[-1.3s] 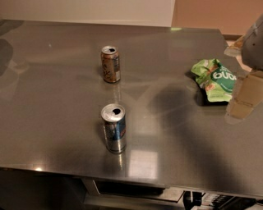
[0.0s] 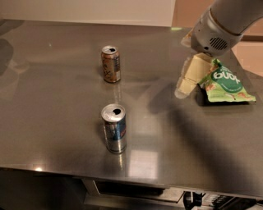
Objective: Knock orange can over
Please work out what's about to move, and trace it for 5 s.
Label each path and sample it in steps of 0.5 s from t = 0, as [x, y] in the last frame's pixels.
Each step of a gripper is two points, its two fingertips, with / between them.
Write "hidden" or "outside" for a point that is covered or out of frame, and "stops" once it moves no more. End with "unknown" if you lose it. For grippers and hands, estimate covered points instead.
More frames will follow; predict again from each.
orange can: [111, 64] [111, 64] [111, 64] [111, 64] [111, 64] [111, 64] [111, 64] [110, 65] [114, 64] [126, 57] [143, 59]
robot gripper: [180, 95]/[183, 42] [152, 86]/[159, 39] [130, 78]/[139, 39] [119, 74]/[131, 39] [111, 72]/[125, 39] [105, 70]/[118, 43] [101, 68]/[112, 45] [102, 65]/[108, 50] [107, 61]/[112, 49] [119, 55]/[123, 42] [136, 57]/[138, 43]

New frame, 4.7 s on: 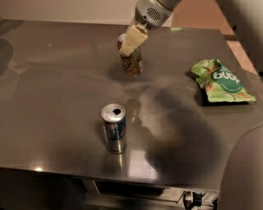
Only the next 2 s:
orange can: [130, 55] [146, 61] [157, 69] [157, 72] [158, 75]
robot gripper: [124, 53]/[127, 40] [140, 60]/[141, 46] [150, 69]/[150, 55] [151, 74]/[150, 59] [152, 78]/[150, 64]

